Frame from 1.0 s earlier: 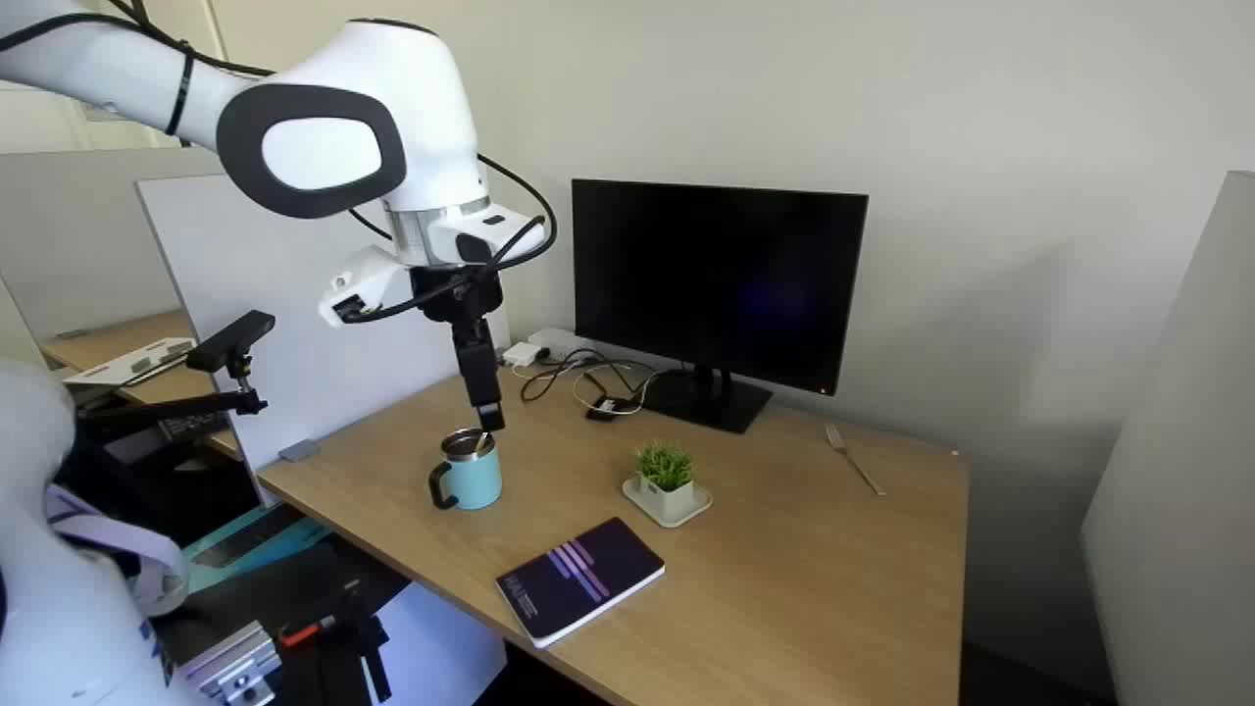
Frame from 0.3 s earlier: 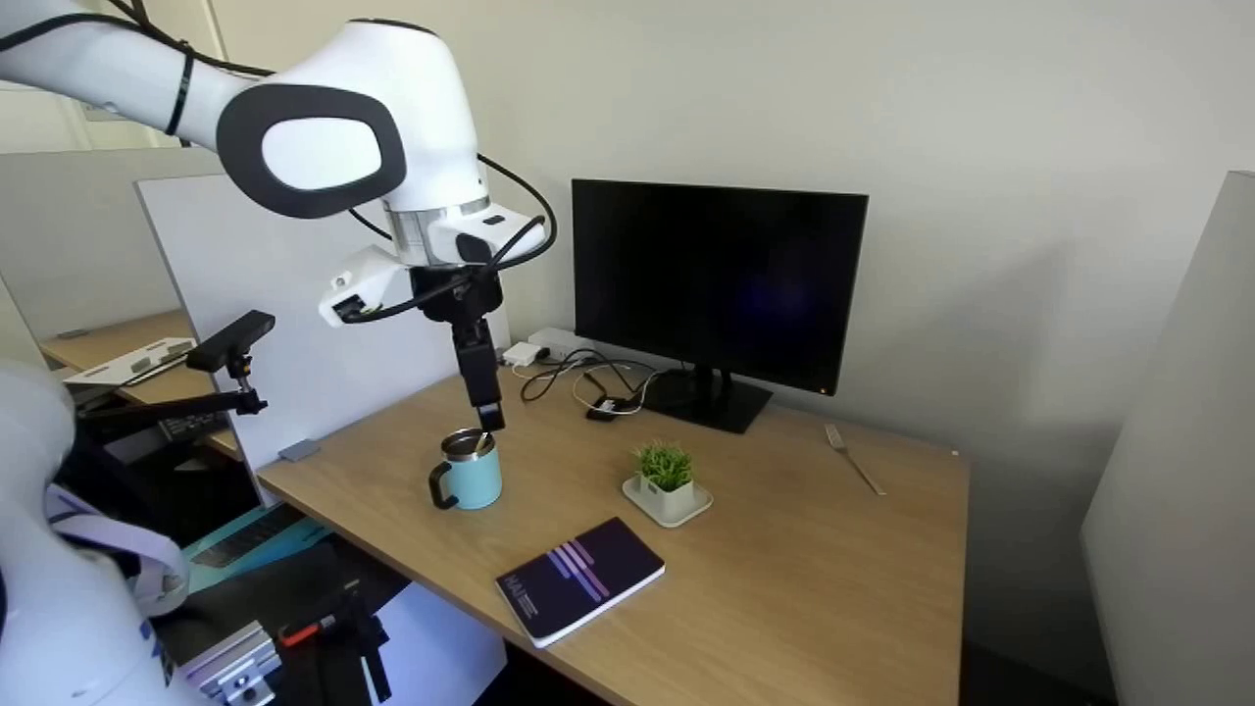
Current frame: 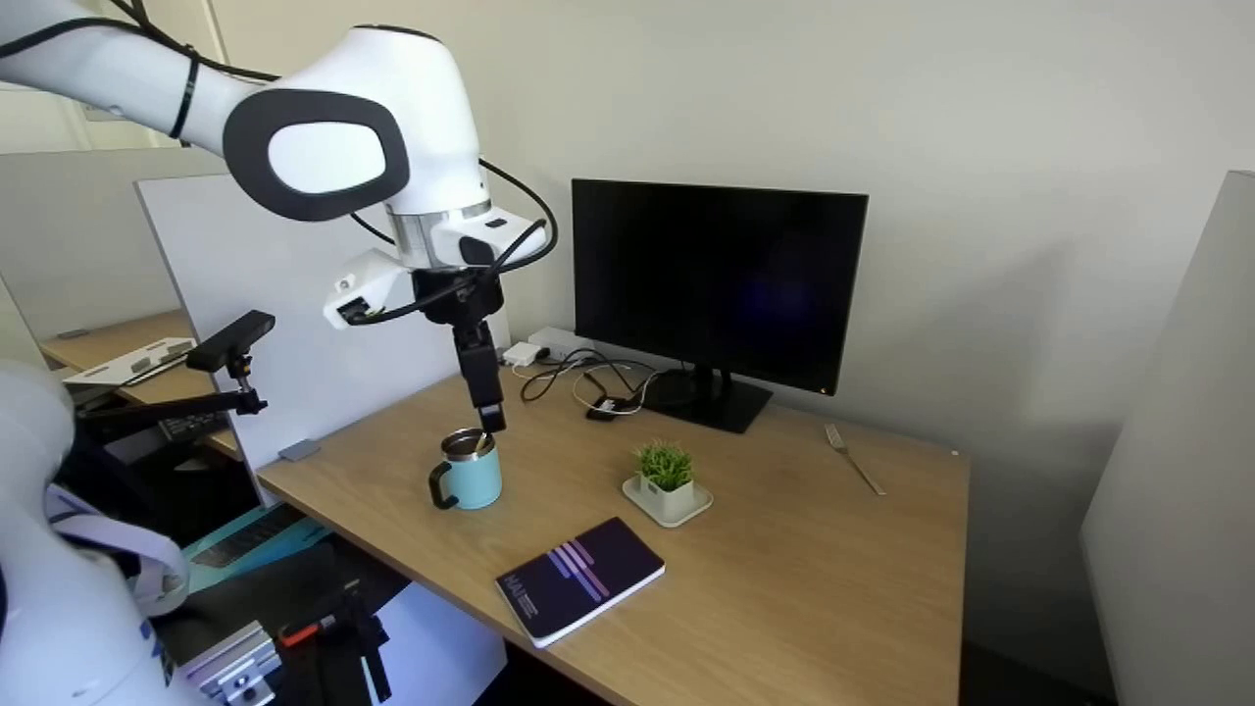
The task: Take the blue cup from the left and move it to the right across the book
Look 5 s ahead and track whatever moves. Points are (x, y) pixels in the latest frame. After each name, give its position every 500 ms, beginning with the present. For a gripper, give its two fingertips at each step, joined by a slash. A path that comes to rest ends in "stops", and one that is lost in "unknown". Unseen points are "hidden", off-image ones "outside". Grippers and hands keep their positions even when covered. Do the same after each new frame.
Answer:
blue cup with black handle: (469, 471) (469, 471) (469, 471) (469, 471) (469, 471) (469, 471) (469, 471) (469, 473) (481, 472) (529, 456) (579, 444)
black two-finger gripper: (494, 431)/(478, 402) (506, 434)/(482, 403) (506, 447)/(478, 422) (509, 451)/(476, 430) (511, 456)/(474, 439) (508, 467)/(470, 449) (503, 468)/(468, 450) (498, 475)/(473, 461) (505, 472)/(499, 466) (552, 453)/(546, 447) (601, 441)/(595, 435)

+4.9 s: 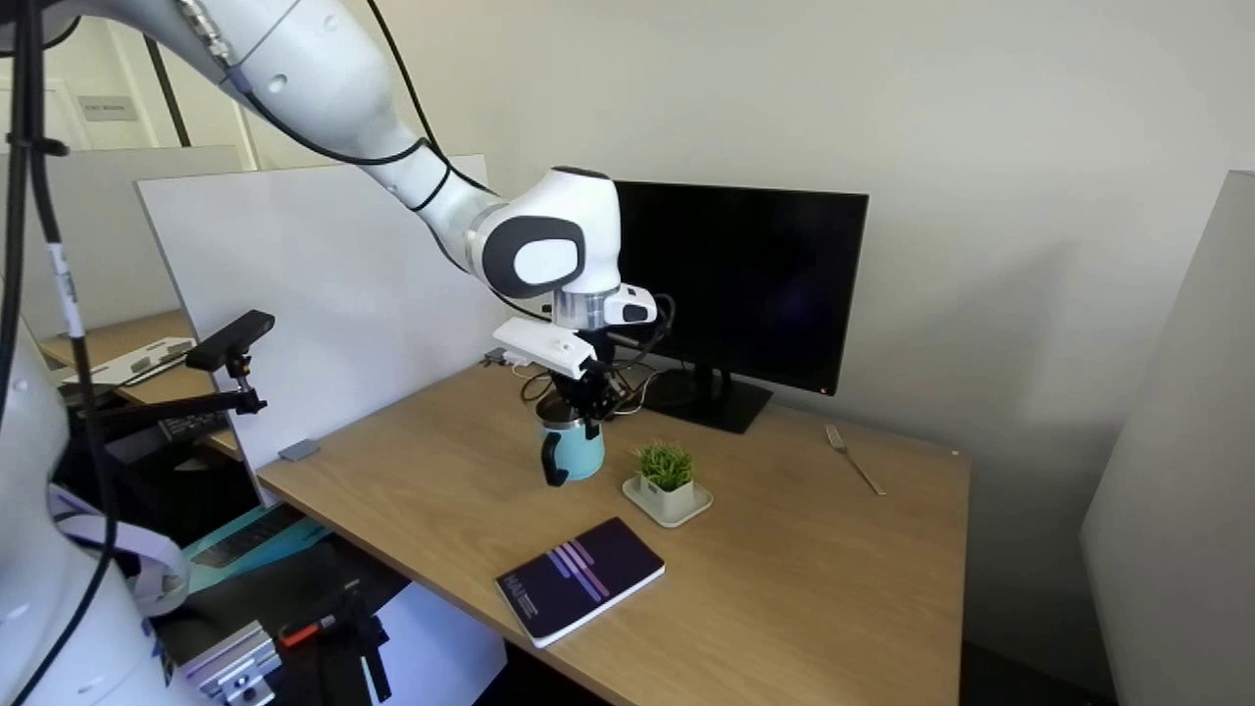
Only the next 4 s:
blue cup with black handle: (571, 441) (633, 464) (678, 486) (704, 499) (721, 522) (700, 562) (676, 589) (670, 596) (665, 602)
black two-finger gripper: (592, 437)/(586, 431) (654, 465)/(650, 457) (698, 490)/(694, 482) (721, 505)/(719, 497) (735, 530)/(733, 522) (714, 573)/(713, 562) (691, 602)/(691, 590) (686, 612)/(686, 600) (682, 622)/(682, 610)

